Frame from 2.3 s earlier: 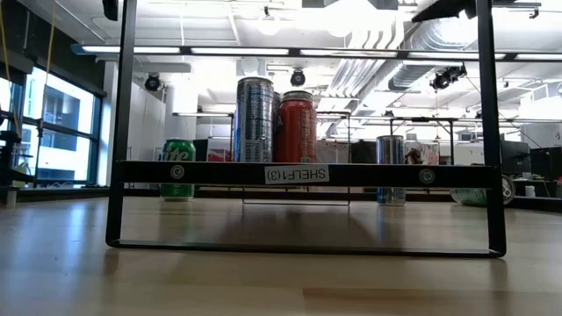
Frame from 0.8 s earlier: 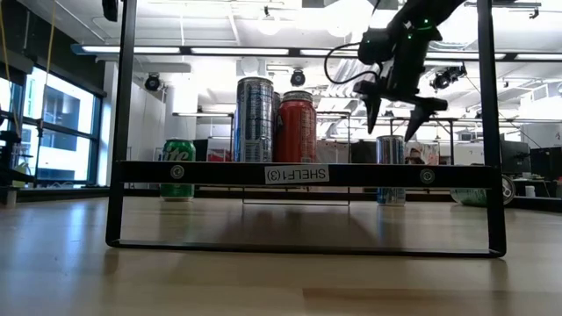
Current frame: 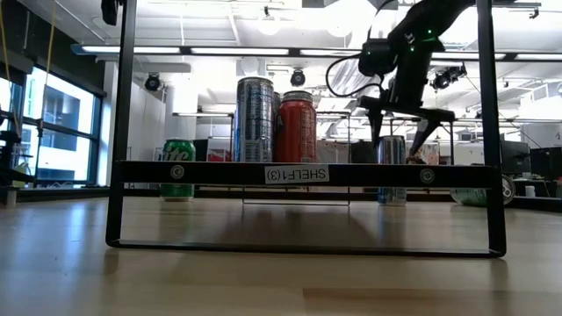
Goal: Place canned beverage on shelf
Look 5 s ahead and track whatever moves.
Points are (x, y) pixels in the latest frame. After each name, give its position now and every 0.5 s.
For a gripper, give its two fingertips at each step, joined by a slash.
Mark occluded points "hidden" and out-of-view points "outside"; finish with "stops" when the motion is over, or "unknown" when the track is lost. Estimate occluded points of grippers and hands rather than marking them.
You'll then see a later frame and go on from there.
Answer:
silver and blue Red Bull can: (392, 170) (397, 165) (403, 160) (400, 106) (378, 18) hidden hidden hidden hidden (318, 101) (316, 102)
robot's right gripper: (375, 149)/(410, 156) (381, 150)/(408, 155) (384, 150)/(406, 154) (391, 81)/(408, 91) outside/(394, 6) outside outside (329, 7)/(334, 32) (308, 48)/(317, 67) (308, 60)/(318, 84) (302, 62)/(315, 85)

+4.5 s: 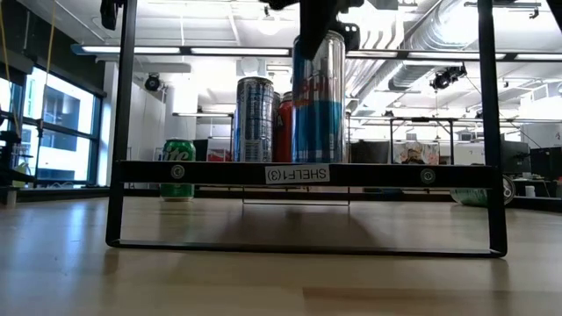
robot's right gripper: (308, 60)/(318, 84) (302, 62)/(315, 85) (295, 64)/(308, 85) (294, 63)/(307, 84) (301, 63)/(299, 82) (312, 67)/(290, 79) (306, 65)/(292, 80) (319, 69)/(297, 81) (336, 70)/(302, 81) (336, 71)/(295, 77) (322, 83)/(313, 93)

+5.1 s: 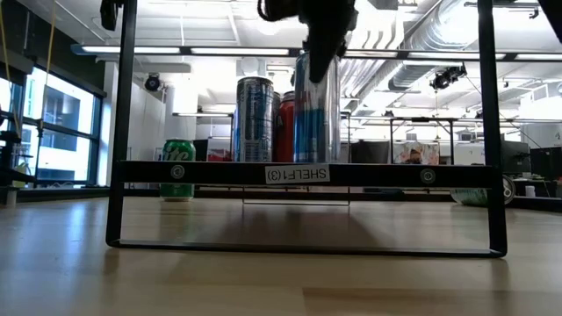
robot's right gripper: (317, 86)/(317, 97) (317, 96)/(332, 102) (311, 93)/(330, 102) (308, 92)/(327, 102) (307, 66)/(332, 84) (350, 20)/(369, 34) outside/(399, 45) (359, 18)/(370, 62) (392, 111)/(393, 113) (346, 85)/(346, 86) (339, 114)/(339, 114)

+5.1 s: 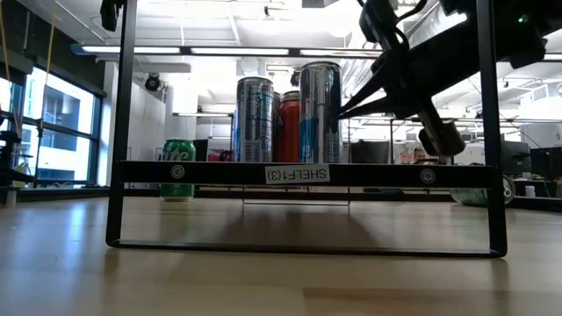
silver and blue Red Bull can: (321, 116) (319, 117) (308, 121) (301, 123) (299, 124) (299, 124) (299, 124) (297, 124) stops
robot's left gripper: outside outside outside outside outside (170, 23)/(170, 23) (193, 96)/(193, 96) (210, 128)/(210, 127) (220, 129)/(220, 129) (222, 132)/(222, 132) (214, 121)/(214, 121)
robot's right gripper: (337, 116)/(337, 116) (331, 119)/(331, 119) (320, 118)/(320, 118) (312, 110)/(312, 110) (307, 100)/(307, 100) (319, 121)/(319, 121) (325, 135)/(325, 135) (319, 127)/(319, 127) (315, 121)/(315, 121) (312, 116)/(312, 116) (323, 119)/(323, 119)

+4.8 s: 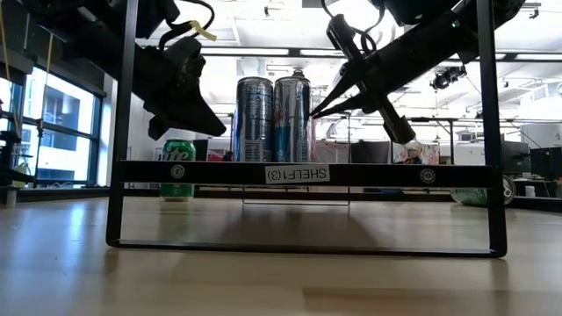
green Sprite can: (178, 170) (178, 170) (178, 170) (178, 170) (178, 170) (178, 170) (178, 170) (179, 164) (181, 154) (183, 143) (196, 46)
robot's left gripper: (222, 132)/(222, 132) (201, 56)/(201, 56) outside (183, 16)/(184, 8) (177, 41)/(188, 25) (176, 102)/(194, 96) (172, 138)/(191, 131) (174, 154)/(193, 148) (175, 159)/(191, 155) (172, 149)/(186, 146) (185, 46)/(196, 36)
robot's right gripper: (312, 116)/(312, 116) (363, 88)/(363, 88) outside outside outside outside (367, 9)/(367, 9) (360, 14)/(360, 14) stops

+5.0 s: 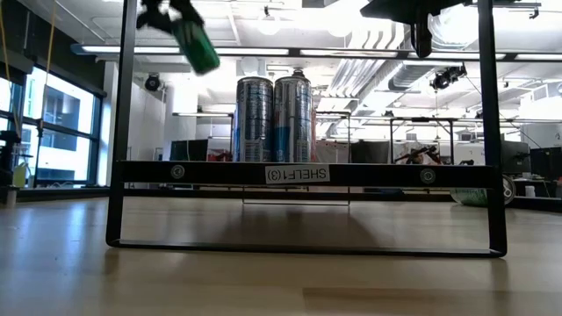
green Sprite can: (196, 46) (203, 6) hidden (256, 1) (259, 45) (258, 65) (256, 79) (254, 92) (263, 90) (261, 90) (253, 91)
robot's left gripper: (185, 46)/(196, 36) (185, 5)/outside outside outside (269, 42)/(255, 19) (282, 44)/(259, 25) (282, 51)/(238, 52) (277, 70)/(230, 66) (293, 70)/(247, 59) (269, 80)/(232, 61) (264, 79)/(233, 51)
robot's right gripper: (360, 14)/(360, 14) (360, 14)/(360, 14) (361, 19)/(361, 19) (361, 30)/(361, 30) (364, 42)/(364, 42) (366, 47)/(366, 47) (366, 47)/(366, 47) (370, 54)/(370, 54) stops

